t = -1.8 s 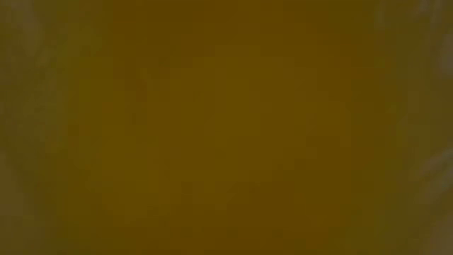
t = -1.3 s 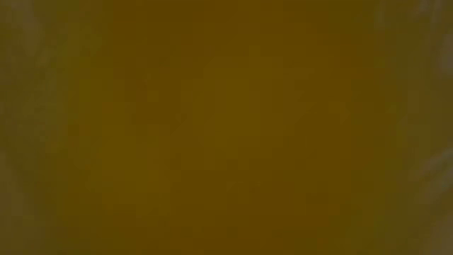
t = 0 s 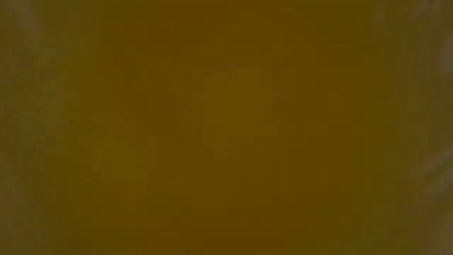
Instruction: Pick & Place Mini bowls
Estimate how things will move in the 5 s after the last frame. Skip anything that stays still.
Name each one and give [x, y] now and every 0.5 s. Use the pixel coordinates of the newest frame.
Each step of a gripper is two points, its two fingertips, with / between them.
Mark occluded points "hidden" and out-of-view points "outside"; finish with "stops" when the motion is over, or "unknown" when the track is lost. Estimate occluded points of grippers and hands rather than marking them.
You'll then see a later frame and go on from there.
yellow mini bowl: [226, 127] [226, 127] [226, 127] [226, 127] [226, 127] [226, 127] [226, 127] [226, 127] [211, 142] [198, 159] [222, 136]
left gripper: outside outside outside outside outside outside outside outside outside [186, 131]/[191, 128] [201, 117]/[205, 115]

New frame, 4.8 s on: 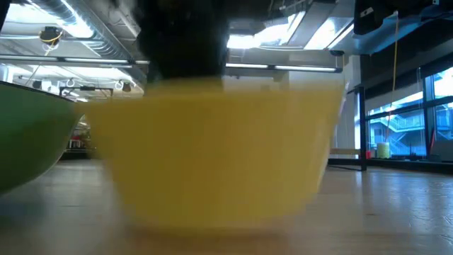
yellow mini bowl: [214, 153] [234, 110] [254, 67] [265, 62] [271, 82] [275, 98] [272, 100] [271, 99] [269, 96] [269, 106] [269, 110]
left gripper: [191, 131]/[196, 128] [216, 97]/[219, 94] [240, 63]/[243, 60] [254, 61]/[256, 58] [261, 80]/[263, 78] [266, 96]/[268, 94] [264, 98]/[267, 96] [264, 97]/[267, 95] [261, 94]/[264, 92] [263, 106]/[265, 104] [263, 110]/[265, 108]

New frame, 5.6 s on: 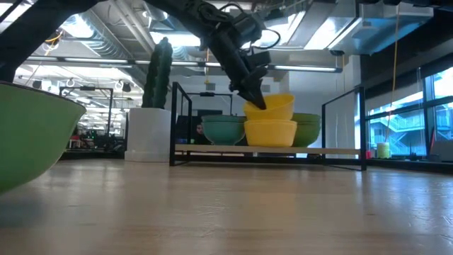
yellow mini bowl: [270, 110] [269, 111] [269, 116] [269, 123] [269, 123] [269, 123] [269, 123] [270, 126] [270, 130] stops
left gripper: [264, 110]/[267, 108] [265, 110]/[267, 108] [266, 109]/[269, 107] [269, 102]/[272, 100] [273, 89]/[277, 87] [270, 92]/[273, 91] [267, 99]/[270, 98] [265, 111]/[268, 110] [269, 112]/[272, 111] [220, 58]/[224, 56] [163, 45]/[166, 43]

